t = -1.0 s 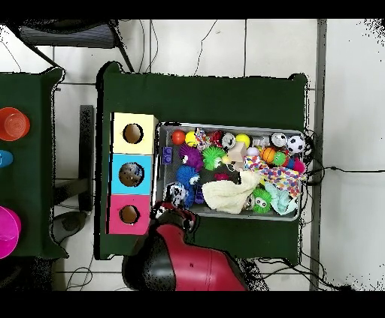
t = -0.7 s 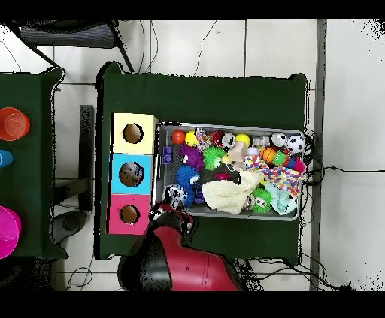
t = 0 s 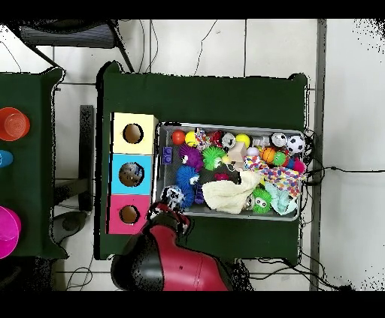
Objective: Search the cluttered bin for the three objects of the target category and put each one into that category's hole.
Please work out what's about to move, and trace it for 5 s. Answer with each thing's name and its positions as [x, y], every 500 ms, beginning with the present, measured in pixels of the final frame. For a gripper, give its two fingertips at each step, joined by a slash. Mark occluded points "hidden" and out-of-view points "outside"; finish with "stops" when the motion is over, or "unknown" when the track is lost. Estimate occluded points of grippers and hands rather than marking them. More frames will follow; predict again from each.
crumpled paper ball: [172, 197] [169, 196] [159, 200] [152, 198] [151, 198] [143, 198] [130, 193] [131, 185] [143, 185] [141, 184] [138, 183]
gripper: [174, 201]/[180, 204] [171, 199]/[176, 202] [158, 204]/[164, 207] [152, 202]/[157, 205] [152, 201]/[157, 204] [145, 202]/[150, 204] [130, 194]/[136, 197] [131, 187]/[136, 190] [142, 186]/[147, 189] [141, 187]/[146, 190] [138, 186]/[144, 189]

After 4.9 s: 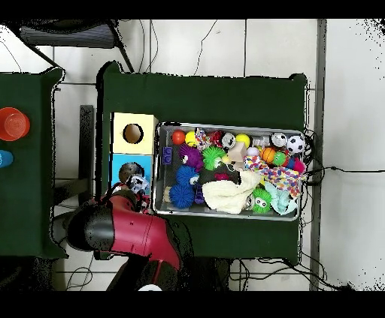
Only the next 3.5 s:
crumpled paper ball: [138, 184] [137, 181] [131, 176] [125, 179] [128, 181] hidden hidden hidden
gripper: [138, 186]/[143, 189] [135, 182]/[141, 184] [128, 181]/[133, 184] [125, 181]/[130, 184] [126, 180]/[137, 186] [125, 178]/[136, 184] [125, 173]/[137, 180] [141, 164]/[152, 171]

